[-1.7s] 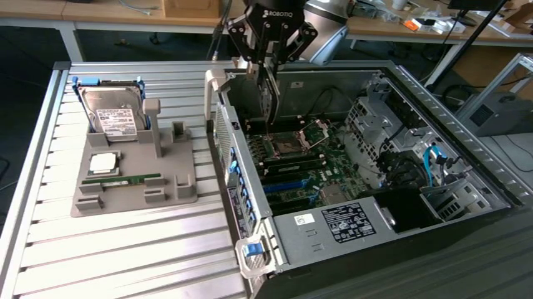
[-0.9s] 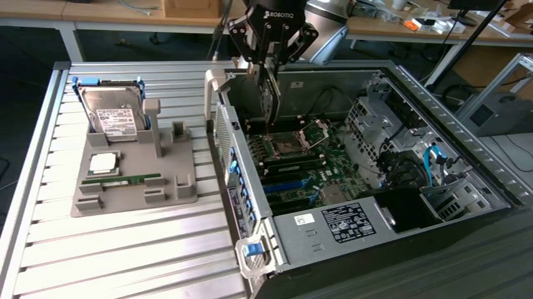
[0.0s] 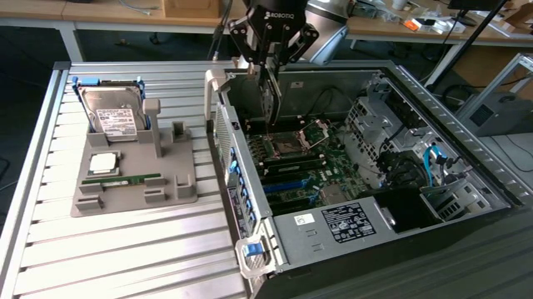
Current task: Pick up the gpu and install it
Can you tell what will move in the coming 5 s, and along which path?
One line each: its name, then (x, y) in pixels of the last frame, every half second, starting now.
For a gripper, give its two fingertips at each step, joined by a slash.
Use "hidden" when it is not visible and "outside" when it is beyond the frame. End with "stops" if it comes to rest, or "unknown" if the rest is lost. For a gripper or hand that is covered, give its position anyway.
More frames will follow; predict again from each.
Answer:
graphics card: (266, 96) (267, 96) (268, 97) (268, 97) (269, 98) (269, 99) (270, 100) (271, 101) (274, 103) (276, 104) (279, 105)
gripper: (270, 81)/(261, 81) (271, 82)/(261, 82) (272, 82)/(262, 82) (272, 82)/(262, 82) (272, 84)/(262, 84) (272, 84)/(263, 84) (273, 85)/(263, 85) (275, 88)/(265, 88) (278, 90)/(268, 90) (280, 91)/(271, 91) (283, 92)/(273, 92)

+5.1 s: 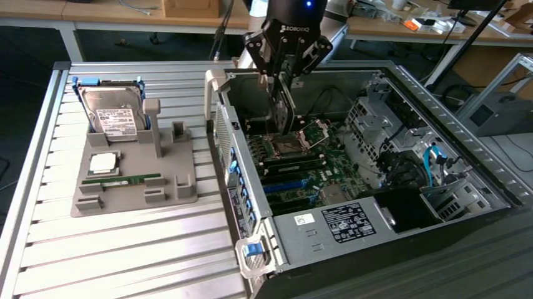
graphics card: (279, 105) (281, 107) (283, 108) (285, 110) (287, 113) (289, 115) (290, 115) (292, 116) (293, 117) (296, 118) (298, 119)
gripper: (284, 92)/(274, 93) (286, 94)/(276, 94) (288, 95)/(278, 95) (289, 96)/(279, 96) (292, 99)/(282, 100) (294, 102)/(284, 102) (295, 103)/(285, 103) (296, 103)/(287, 103) (298, 103)/(289, 104) (301, 104)/(292, 104) (303, 105)/(293, 105)

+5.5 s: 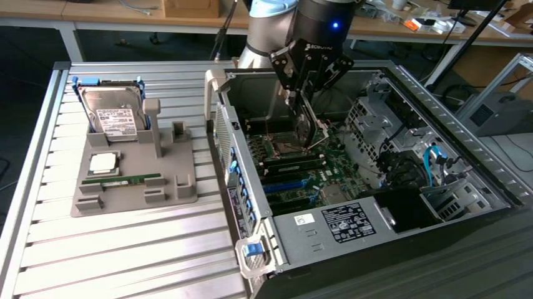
graphics card: (299, 119) (303, 119) (308, 120) (316, 120) (329, 120) (339, 120) (345, 120) stops
gripper: (304, 105)/(295, 106) (308, 106)/(299, 106) (312, 106)/(303, 106) (320, 106)/(311, 107) (337, 108)/(328, 108) (347, 111)/(339, 111) (351, 113)/(343, 113) stops

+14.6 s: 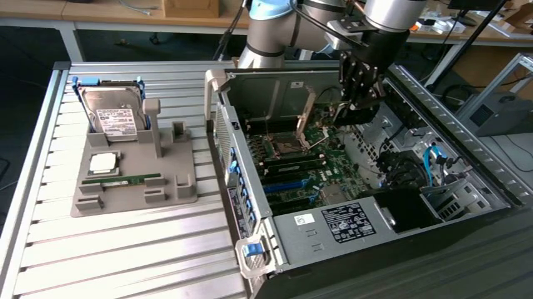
graphics card: (338, 115) (337, 115) (336, 116) (335, 117) (335, 119) (334, 120) (334, 122) (335, 124) (335, 126) (336, 128) (335, 130)
gripper: (344, 108)/(348, 114) (343, 109)/(347, 115) (342, 110)/(346, 116) (341, 111)/(345, 117) (340, 112)/(344, 118) (340, 114)/(344, 120) (340, 115)/(344, 121) (340, 117)/(344, 123) (342, 120)/(346, 126) stops

